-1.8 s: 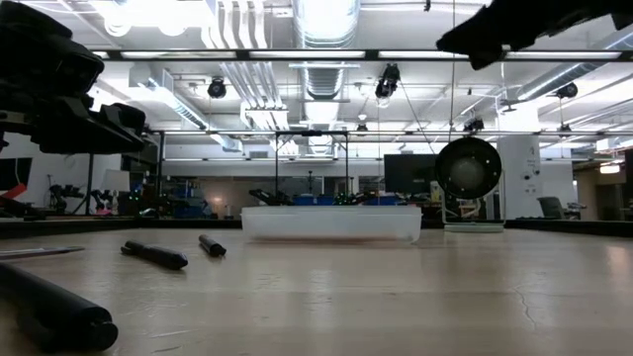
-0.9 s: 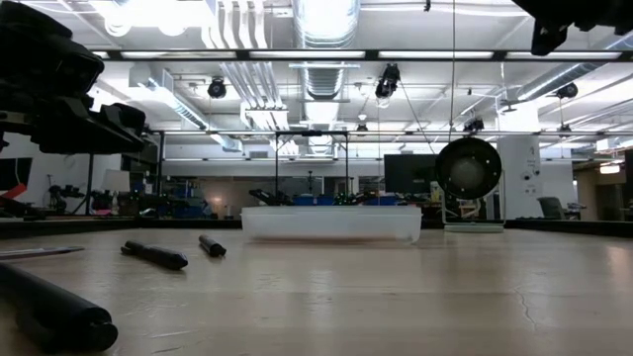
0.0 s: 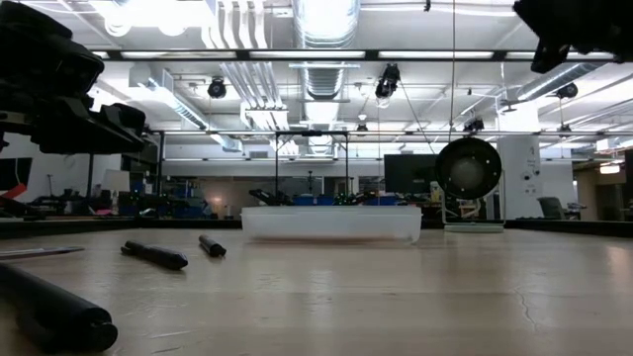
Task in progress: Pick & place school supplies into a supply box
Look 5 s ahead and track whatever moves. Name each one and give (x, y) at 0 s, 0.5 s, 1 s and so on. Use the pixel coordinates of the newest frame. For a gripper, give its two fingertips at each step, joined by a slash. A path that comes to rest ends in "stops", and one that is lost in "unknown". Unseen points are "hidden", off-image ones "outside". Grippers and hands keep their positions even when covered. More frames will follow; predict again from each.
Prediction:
robot's left gripper: (139, 154)/(132, 153) (139, 154)/(132, 153) (139, 154)/(132, 153) (139, 153)/(132, 153) (139, 154)/(132, 153) (140, 152)/(133, 152) (159, 97)/(153, 95) (162, 83)/(156, 81) (192, 119)/(185, 118) (218, 204)/(210, 205) (186, 165)/(175, 167)
robot's right gripper: (517, 0)/(512, 6) (510, 32)/(505, 37) (508, 54)/(503, 56) (508, 62)/(502, 65) (507, 87)/(502, 88) stops

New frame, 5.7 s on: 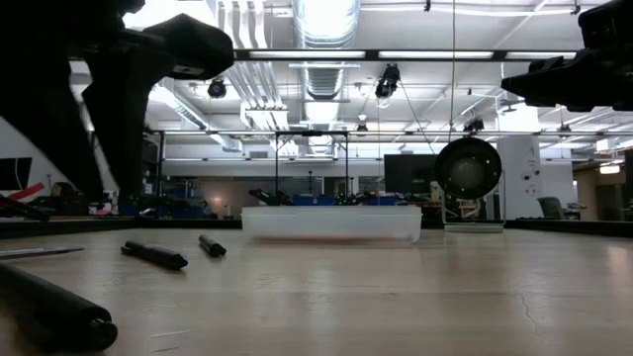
black pen with clip: (42, 302) (42, 302) (42, 302) (42, 302) (58, 280) (75, 259) (226, 210) (345, 174) (337, 191) (331, 231) (331, 231)
robot's left gripper: (140, 168)/(119, 170) (79, 182)/(48, 184) (54, 207)/(18, 211) (41, 253)/(1, 260) (36, 258)/(27, 259) (105, 204)/(101, 205) (303, 150)/(302, 151) (324, 170)/(323, 171) (321, 187)/(319, 189) (324, 184)/(322, 189) (329, 173)/(325, 179)

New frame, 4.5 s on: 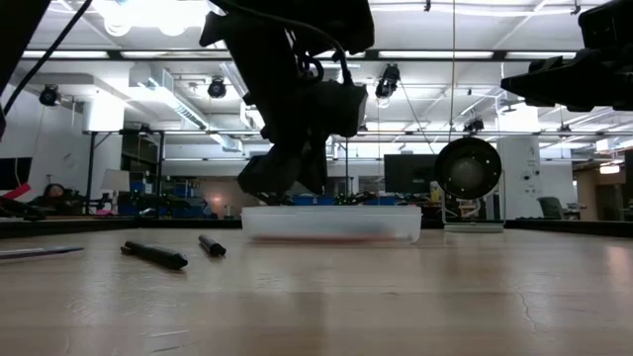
black retractable pen: (154, 255) (154, 255) (154, 255) (154, 255) (154, 255) (154, 255) (154, 255) (154, 255) (156, 256) (161, 255) (175, 248)
robot's left gripper: (324, 184)/(322, 189) (329, 173)/(325, 179) (301, 172)/(295, 177) (220, 176)/(210, 179) (158, 197)/(141, 199) (166, 221)/(149, 224) (181, 232)/(166, 235) (177, 244)/(161, 246) (160, 279)/(142, 282) (152, 281)/(148, 281) (196, 238)/(193, 238)

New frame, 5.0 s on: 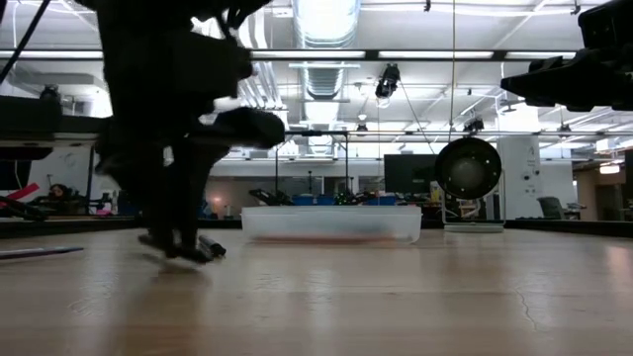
black retractable pen: (175, 248) (242, 211) (308, 174) (346, 153) (341, 157) (347, 167) (389, 202) (430, 236) (413, 252) (382, 262) (376, 264)
robot's left gripper: (196, 238)/(193, 238) (281, 174)/(279, 174) (368, 142)/(367, 143) (357, 155)/(356, 157) (354, 159)/(353, 161) (353, 161)/(353, 163) (353, 159)/(352, 165) (353, 159)/(352, 165) (354, 158)/(353, 164) (382, 152)/(380, 159) (394, 152)/(393, 159)

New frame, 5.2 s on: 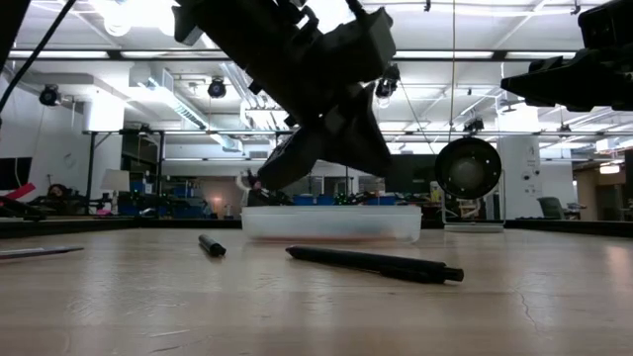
black retractable pen: (376, 264) (376, 264) (376, 264) (381, 263) (386, 262) (391, 261) (396, 261) (400, 260) (401, 260) (400, 260) (395, 260)
robot's left gripper: (389, 158)/(387, 165) (379, 155)/(375, 160) (358, 183)/(351, 187) (360, 193)/(351, 197) (350, 206)/(341, 210) (365, 211)/(356, 215) (362, 220)/(352, 222) (375, 227)/(365, 230) (378, 227)/(368, 230) (393, 247)/(384, 251) (380, 251)/(378, 252)

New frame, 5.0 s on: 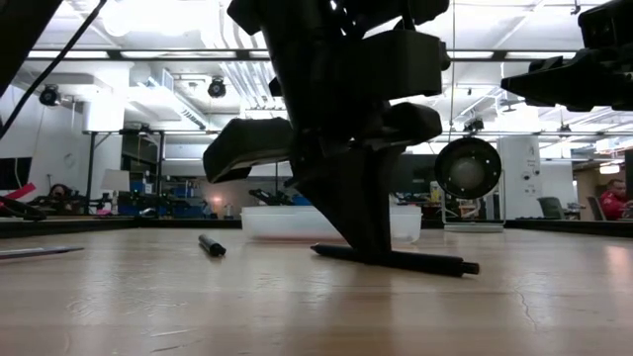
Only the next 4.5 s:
black retractable pen: (395, 260) (391, 248) (386, 250) (386, 250) (386, 250) (385, 250) (384, 250) (378, 253) (378, 229) (383, 204)
robot's left gripper: (380, 251)/(378, 252) (381, 229)/(380, 229) (379, 222)/(378, 222) (383, 216)/(377, 219) (389, 216)/(378, 222) (387, 224)/(375, 228) (378, 251)/(368, 255) (361, 257)/(359, 257) (367, 219)/(365, 220) (379, 194)/(378, 195)

